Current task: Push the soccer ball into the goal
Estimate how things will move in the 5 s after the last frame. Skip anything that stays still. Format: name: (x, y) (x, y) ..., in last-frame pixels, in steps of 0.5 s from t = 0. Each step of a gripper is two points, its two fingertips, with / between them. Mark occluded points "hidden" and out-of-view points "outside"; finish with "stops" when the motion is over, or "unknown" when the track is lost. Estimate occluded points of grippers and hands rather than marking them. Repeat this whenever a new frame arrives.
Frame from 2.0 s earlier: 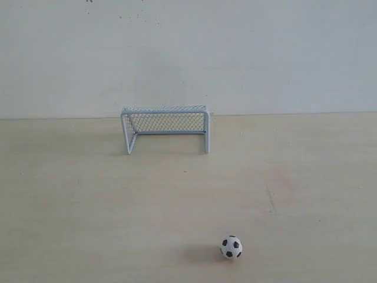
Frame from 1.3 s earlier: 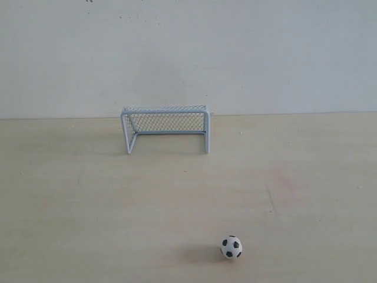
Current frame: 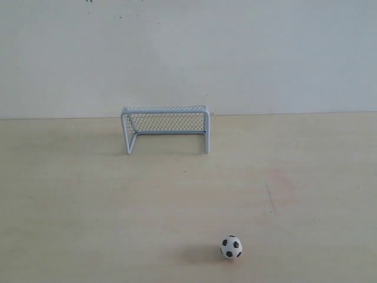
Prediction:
black and white soccer ball: (232, 247) (232, 247) (232, 247) (232, 247) (232, 247) hidden hidden hidden hidden (173, 135) (195, 139)
black robot gripper: outside outside outside outside outside (306, 282)/(320, 282) (302, 282)/(317, 282) (298, 282)/(313, 282) (307, 265)/(322, 265) (270, 180)/(287, 176) (331, 277)/(330, 272)

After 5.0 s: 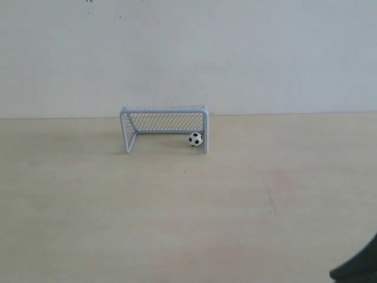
black and white soccer ball: (195, 139) (187, 144) (174, 142) (160, 141) (149, 139) (141, 136) stops

